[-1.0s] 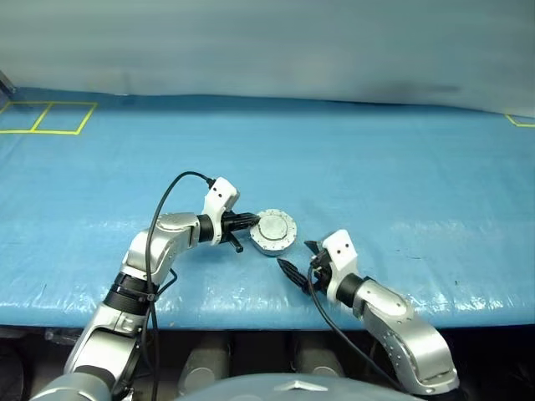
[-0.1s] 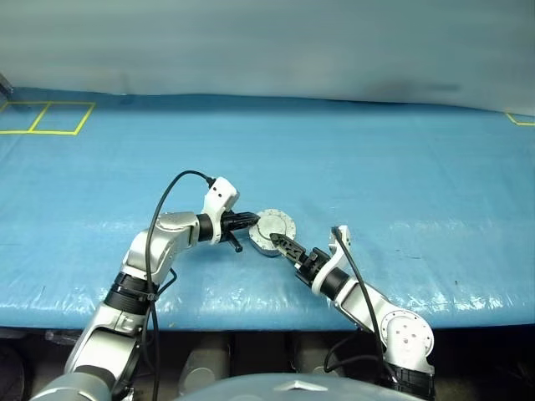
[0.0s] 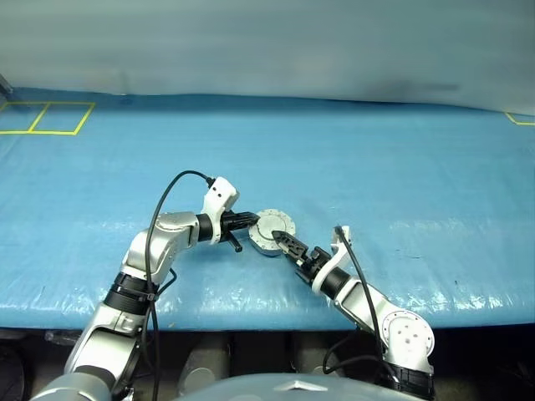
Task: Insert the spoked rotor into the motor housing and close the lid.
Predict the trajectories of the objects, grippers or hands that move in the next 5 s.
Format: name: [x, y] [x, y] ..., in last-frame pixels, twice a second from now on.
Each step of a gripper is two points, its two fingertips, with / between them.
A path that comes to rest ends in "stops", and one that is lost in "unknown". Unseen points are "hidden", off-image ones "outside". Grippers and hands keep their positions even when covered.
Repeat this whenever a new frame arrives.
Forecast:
round silver motor housing with lid: [273, 232] [267, 231] [266, 231] [267, 210] [256, 188] [240, 198] [225, 207] [220, 211] [208, 190] [191, 154] [197, 159]
left gripper: [260, 218]/[256, 227] [255, 216]/[252, 224] [256, 214]/[252, 224] [239, 221]/[236, 228] [212, 201]/[212, 215] [217, 200]/[221, 218] [220, 197]/[224, 217] [221, 197]/[224, 216] [210, 178]/[211, 194] [194, 143]/[193, 157] [201, 147]/[200, 163]
right gripper: [273, 231]/[278, 246] [276, 235]/[279, 245] [275, 235]/[278, 245] [277, 216]/[279, 226] [265, 194]/[268, 204] [251, 203]/[255, 214] [237, 213]/[242, 224] [234, 216]/[240, 228] [250, 229]/[267, 230] [267, 243]/[298, 230] [268, 243]/[300, 228]

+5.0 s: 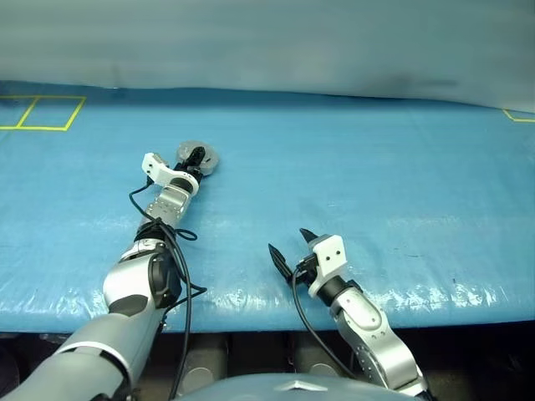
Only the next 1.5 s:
round silver motor housing with lid: [197, 159] [191, 168] [195, 168] [196, 167]
left gripper: [201, 147]/[200, 163] [190, 172]/[189, 184] [174, 208]/[196, 217] [166, 223]/[202, 231]
right gripper: [268, 243]/[300, 228] [263, 244]/[294, 227] [274, 233]/[305, 221] [280, 232]/[312, 221]

